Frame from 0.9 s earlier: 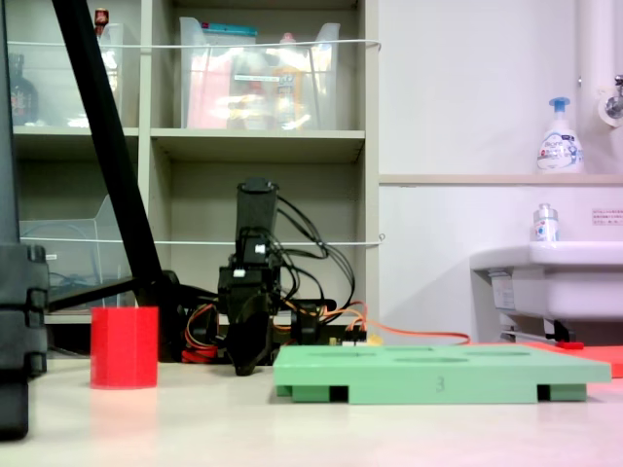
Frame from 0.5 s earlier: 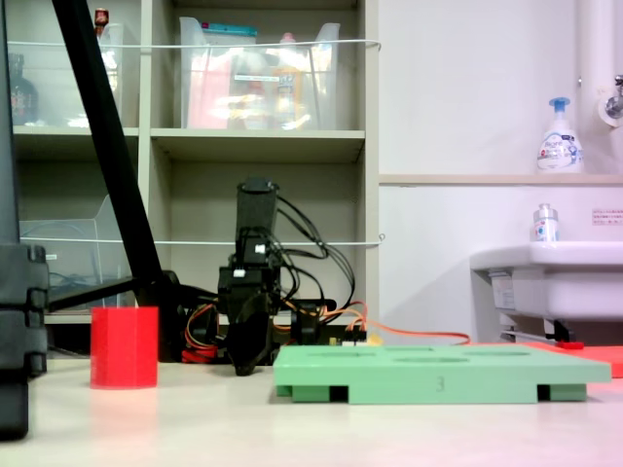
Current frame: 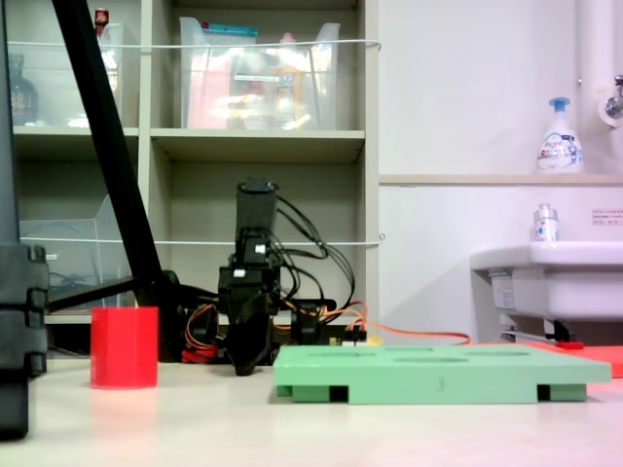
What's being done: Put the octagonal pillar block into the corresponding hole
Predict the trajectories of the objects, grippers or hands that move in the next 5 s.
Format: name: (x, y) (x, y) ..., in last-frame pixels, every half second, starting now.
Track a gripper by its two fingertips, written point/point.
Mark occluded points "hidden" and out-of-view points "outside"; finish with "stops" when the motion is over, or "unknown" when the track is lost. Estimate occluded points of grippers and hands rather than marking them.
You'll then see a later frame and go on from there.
red octagonal pillar block: (125, 347) (125, 347) (125, 347) (125, 347) (126, 347) (139, 337) (185, 295) (336, 284) (362, 294) (394, 306) (426, 317)
black robot gripper: (240, 374)/(247, 374) (191, 294)/(255, 305) (133, 301)/(215, 317) (75, 308)/(175, 330) (70, 321)/(159, 336) (98, 317)/(174, 322) (152, 278)/(229, 289) (298, 254)/(380, 255) (327, 265)/(408, 269) (358, 276)/(439, 278) (389, 287)/(471, 287)

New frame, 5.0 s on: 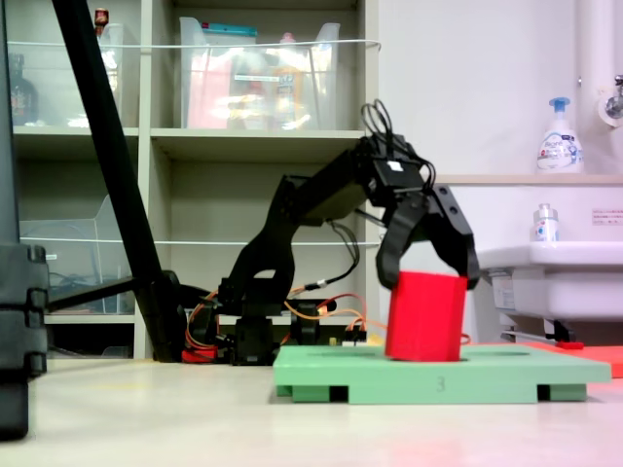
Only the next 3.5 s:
red octagonal pillar block: (426, 317) (429, 318) (431, 319) (435, 330) (433, 341) (431, 351) stops
black robot gripper: (389, 287)/(471, 287) (387, 291)/(472, 285) (386, 295)/(472, 283) (396, 305)/(480, 299) (356, 190)/(442, 207) (315, 75)/(405, 116) (216, 158)/(274, 217) (216, 300)/(238, 327)

